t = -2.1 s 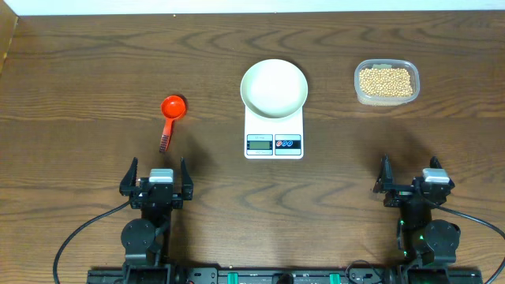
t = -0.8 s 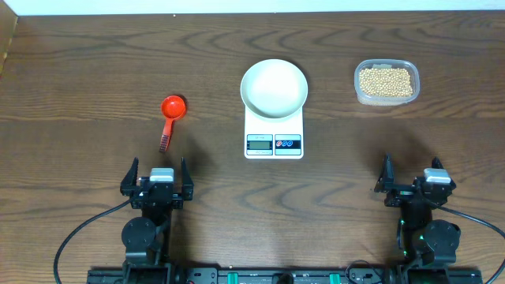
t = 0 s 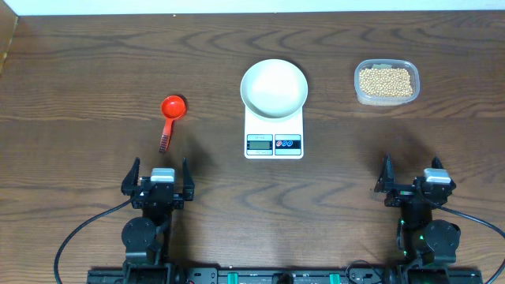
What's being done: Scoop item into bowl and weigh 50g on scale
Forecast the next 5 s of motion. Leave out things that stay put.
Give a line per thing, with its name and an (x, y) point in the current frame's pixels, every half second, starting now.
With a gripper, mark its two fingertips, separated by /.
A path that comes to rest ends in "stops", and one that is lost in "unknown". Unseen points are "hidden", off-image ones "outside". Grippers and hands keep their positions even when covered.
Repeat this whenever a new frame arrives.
robot's left gripper: (140, 159)/(183, 161) (161, 156)/(202, 166) (179, 139)/(217, 156) (234, 136)/(266, 159) (271, 152)/(295, 174) (274, 146)/(275, 147) (277, 139)/(278, 139) stops

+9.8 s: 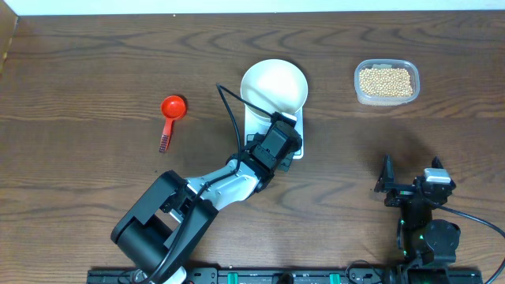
robot's left gripper: (278, 142)/(279, 142) (277, 143)/(278, 143) (276, 143)/(277, 143) (276, 143)/(277, 143) (276, 143)/(278, 143) (276, 145)/(277, 145) (267, 147)/(268, 147) (271, 145)/(272, 146) stops

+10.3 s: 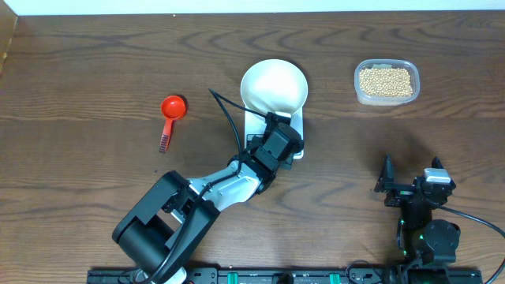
robot's left gripper: (276, 142)/(277, 143) (275, 143)/(276, 144) (276, 144)/(277, 144) (276, 145)/(277, 145) (276, 145)/(277, 145) (278, 144)/(279, 145) (277, 144)/(278, 145) (275, 145)/(276, 145) (274, 145)/(275, 145) (275, 145)/(276, 145) (261, 155)/(263, 155)

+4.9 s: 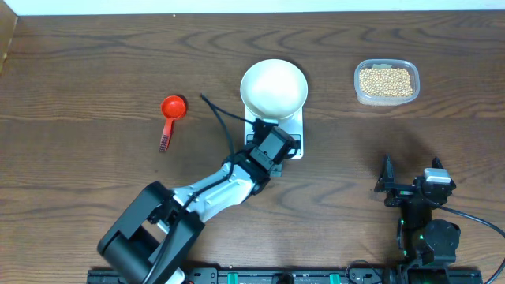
robot's left gripper: (264, 153)/(265, 153) (259, 145)/(260, 145) (223, 129)/(239, 130) (176, 126)/(218, 116) (129, 125)/(165, 100) (117, 111)/(152, 90) (117, 81)/(154, 64) (142, 96)/(170, 90) (147, 106)/(168, 103) (155, 105)/(168, 104) (155, 98)/(167, 97)

